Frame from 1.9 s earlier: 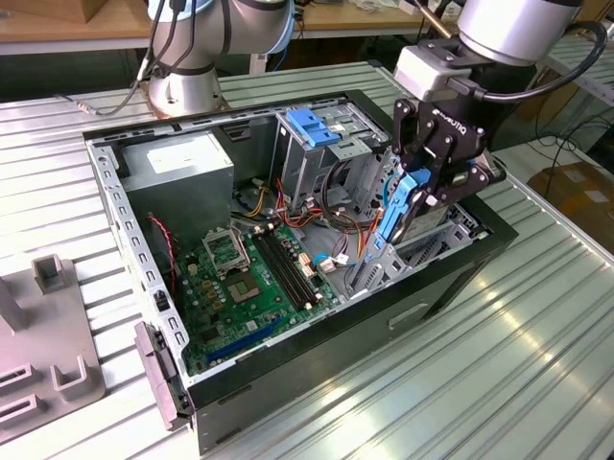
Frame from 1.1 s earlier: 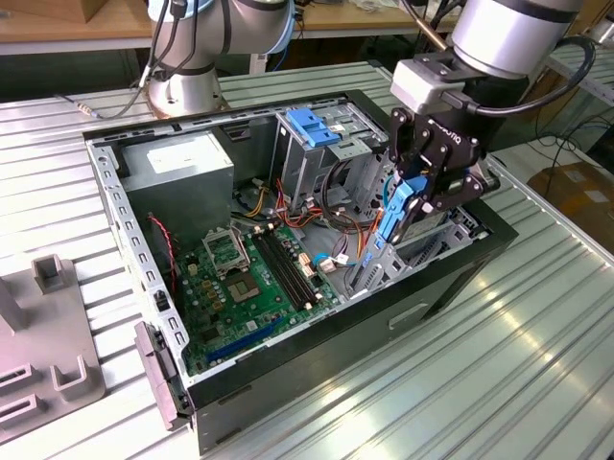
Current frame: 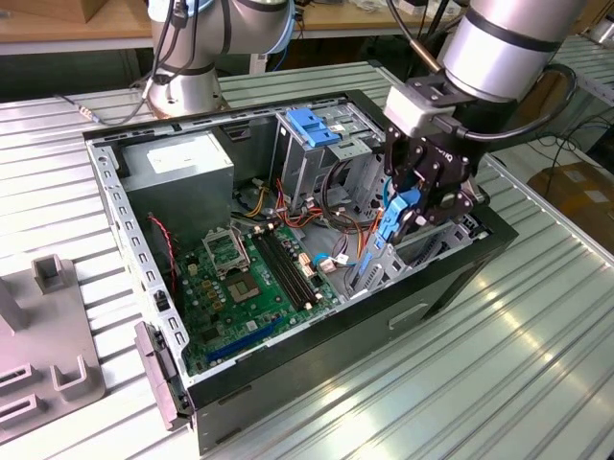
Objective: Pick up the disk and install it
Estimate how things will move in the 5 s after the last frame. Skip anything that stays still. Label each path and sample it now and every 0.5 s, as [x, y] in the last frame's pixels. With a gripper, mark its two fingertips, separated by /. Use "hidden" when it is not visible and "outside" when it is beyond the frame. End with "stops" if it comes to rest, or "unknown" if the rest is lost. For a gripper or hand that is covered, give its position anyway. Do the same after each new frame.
hard disk in blue caddy: [407, 233] [406, 236] [404, 241] [401, 250] stops
gripper: [397, 211]/[411, 227] [396, 214]/[410, 230] [396, 214]/[411, 231] [395, 212]/[412, 232] [397, 216]/[409, 229] [403, 222]/[403, 223] [403, 222]/[403, 222] [403, 222]/[403, 222] [403, 222]/[403, 222] [405, 221]/[405, 222] [408, 220]/[408, 220]

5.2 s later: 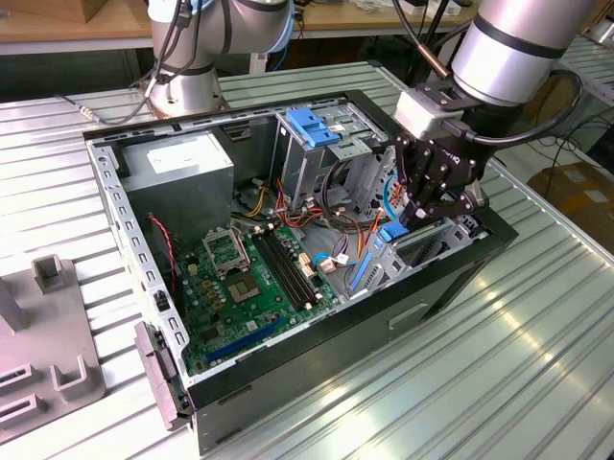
gripper: [410, 220]/[410, 220] [416, 217]/[416, 217] [419, 216]/[419, 216] [421, 214]/[421, 214] [423, 211]/[424, 211] [426, 210]/[426, 210] [429, 208]/[429, 209] [435, 206]/[435, 206] [436, 206]/[436, 206] [438, 205]/[438, 205] [442, 200]/[443, 200]

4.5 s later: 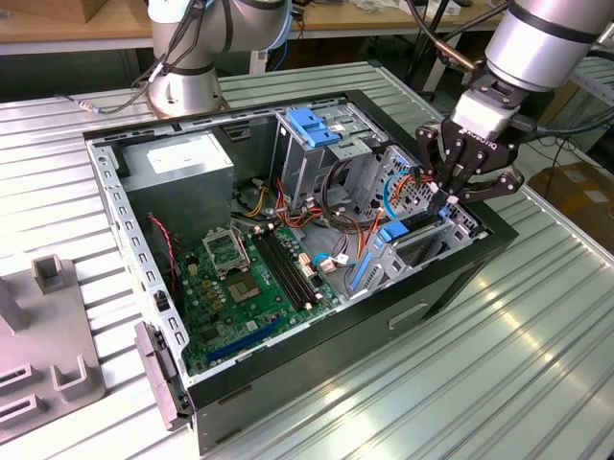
gripper: [438, 205]/[438, 205] [442, 200]/[443, 200] [447, 195]/[447, 195] [450, 193]/[450, 193] [451, 191]/[451, 191] [452, 187]/[452, 187] [445, 179]/[445, 179] [441, 175]/[441, 175] [441, 176]/[442, 176] [437, 174]/[447, 178] [438, 174]/[449, 177]

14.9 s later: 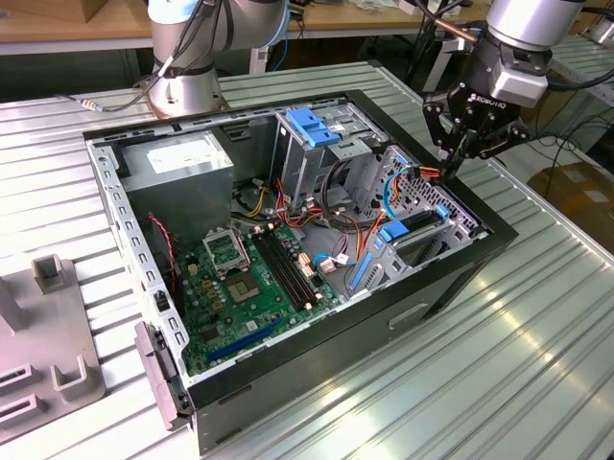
gripper: [444, 169]/[449, 171] [441, 171]/[446, 172] [434, 173]/[439, 175] [428, 175]/[433, 177] [426, 176]/[431, 178] [425, 176]/[430, 178] [424, 177]/[429, 179] [423, 177]/[428, 179] [432, 174]/[437, 176] stops

